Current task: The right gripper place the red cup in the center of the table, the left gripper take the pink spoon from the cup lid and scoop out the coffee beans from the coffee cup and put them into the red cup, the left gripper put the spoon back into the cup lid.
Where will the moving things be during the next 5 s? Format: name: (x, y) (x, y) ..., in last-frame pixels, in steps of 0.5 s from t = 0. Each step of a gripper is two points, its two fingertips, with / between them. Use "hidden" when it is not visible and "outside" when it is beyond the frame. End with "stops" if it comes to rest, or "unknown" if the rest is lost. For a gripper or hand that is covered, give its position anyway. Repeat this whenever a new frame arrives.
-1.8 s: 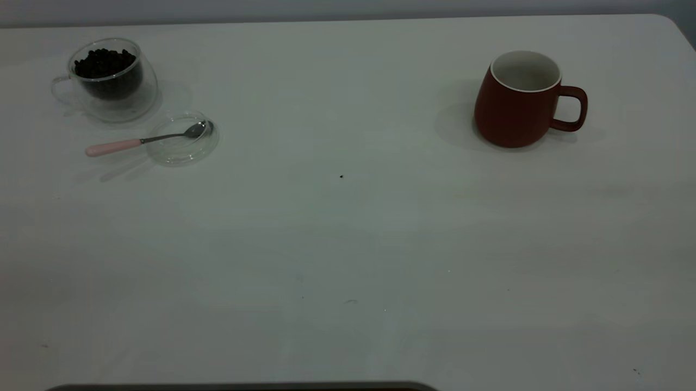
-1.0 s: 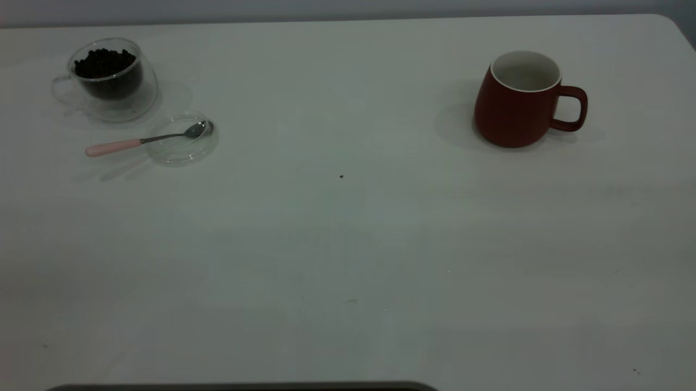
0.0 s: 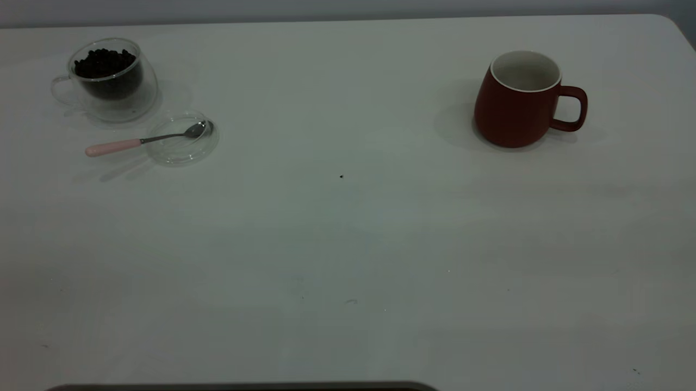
red cup: (522, 100) (522, 100) (522, 100) (522, 100) (522, 100) (493, 102) (407, 115) (338, 129) (328, 132) (317, 134) (311, 136)
robot's right gripper: outside outside outside (671, 99)/(686, 56) (593, 102)/(602, 62) (549, 119)/(555, 80) (439, 134)/(447, 95) (338, 147)/(355, 108) (427, 18)/outside outside outside

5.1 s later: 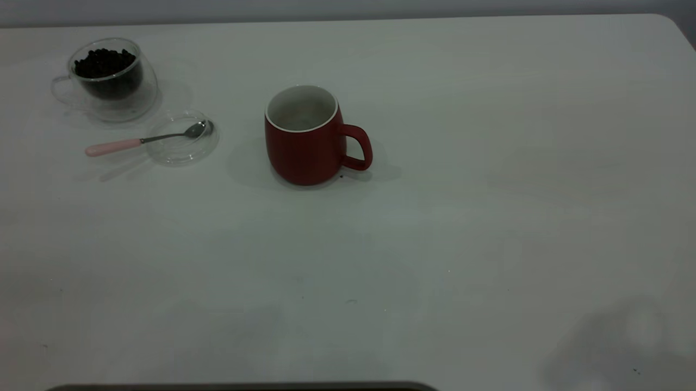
robot's left gripper: outside outside outside outside outside outside outside outside outside (29, 78)/(72, 32) outside/(10, 90)

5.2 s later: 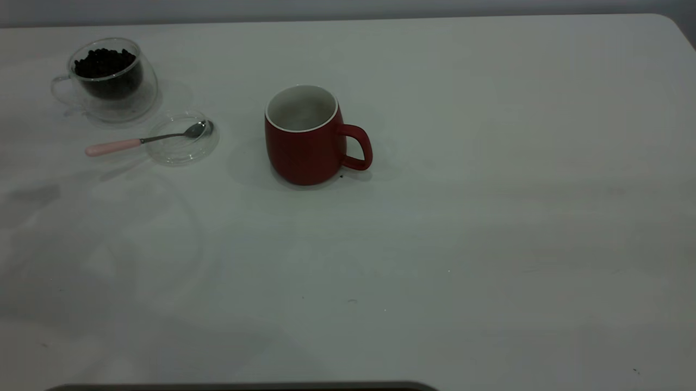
pink-handled spoon: (150, 139) (150, 139) (150, 139) (150, 139) (152, 131) (140, 120) (94, 72) (39, 29) (24, 39) (35, 50) (54, 57)
robot's left gripper: outside/(5, 102) (45, 190)/(55, 146) (113, 186)/(121, 145) (146, 170)/(152, 134) (149, 156)/(150, 146) (133, 141)/(135, 135) (72, 83)/(75, 77) (2, 43)/(8, 37) outside/(4, 50) (30, 70)/(36, 66) (54, 76)/(59, 71)

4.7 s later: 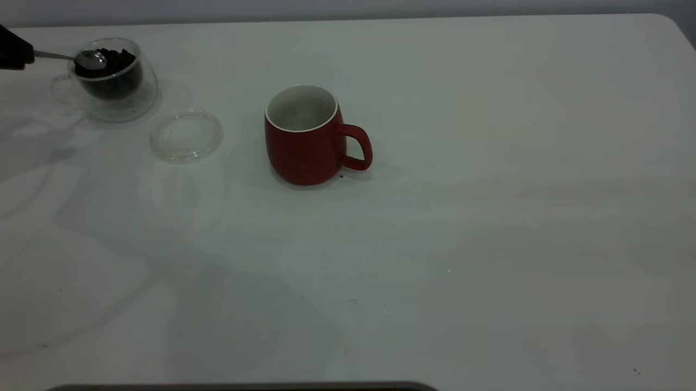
pink-handled spoon: (43, 54) (59, 59) (51, 60) (43, 61) (44, 59) (45, 50) (47, 49) (32, 42) (46, 55) (59, 68) (54, 66)
robot's left gripper: (39, 74)/(45, 70) (51, 81)/(56, 75) (49, 95)/(51, 88) (37, 92)/(38, 84) (34, 86)/(34, 78) (41, 86)/(40, 78) (40, 78)/(42, 71) (14, 60)/(17, 54) (43, 75)/(47, 71) (54, 85)/(58, 80) (52, 79)/(55, 73)

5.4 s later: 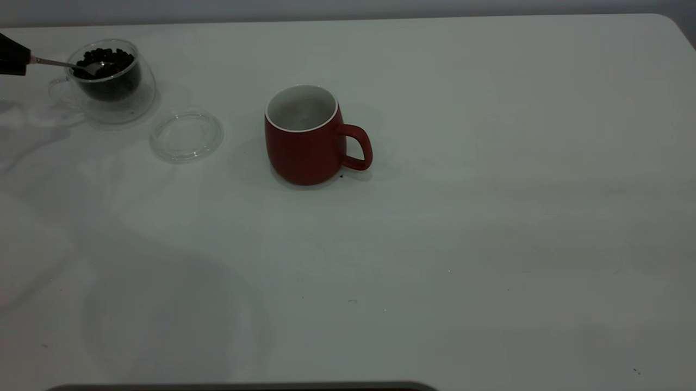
pink-handled spoon: (47, 62) (56, 56) (59, 51) (48, 52) (24, 56) (33, 64) (46, 55) (75, 35) (138, 19) (201, 26) (240, 46)
spoonful of coffee beans: (106, 70) (111, 62) (114, 53) (105, 53) (83, 58) (89, 63) (102, 52) (132, 32) (194, 20) (257, 34) (296, 58)
robot's left gripper: (39, 80)/(41, 74) (48, 83)/(50, 76) (50, 74)/(50, 66) (32, 74)/(32, 66) (13, 80)/(13, 73) (23, 89)/(23, 81) (36, 81)/(35, 73) (48, 49)/(47, 41) (128, 38)/(128, 30) (200, 45)/(201, 38) (226, 66)/(228, 59)

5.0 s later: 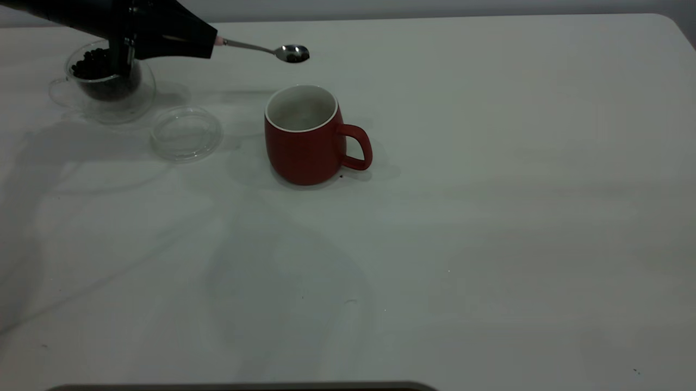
pink-handled spoon: (240, 45) (242, 68) (242, 81) (253, 94) (207, 71) (145, 40) (111, 40) (117, 88) (123, 137) (157, 137) (161, 140)
spoonful of coffee beans: (296, 56) (298, 82) (297, 97) hidden hidden hidden hidden hidden hidden hidden hidden
robot's left gripper: (226, 64)/(228, 56) (223, 84)/(225, 77) (220, 97)/(222, 92) (237, 112)/(240, 110) (238, 76)/(240, 73) (150, 3)/outside (74, 106)/(74, 97) (101, 155)/(102, 148) (119, 165)/(120, 158) (152, 164)/(154, 157) (157, 168)/(158, 161)

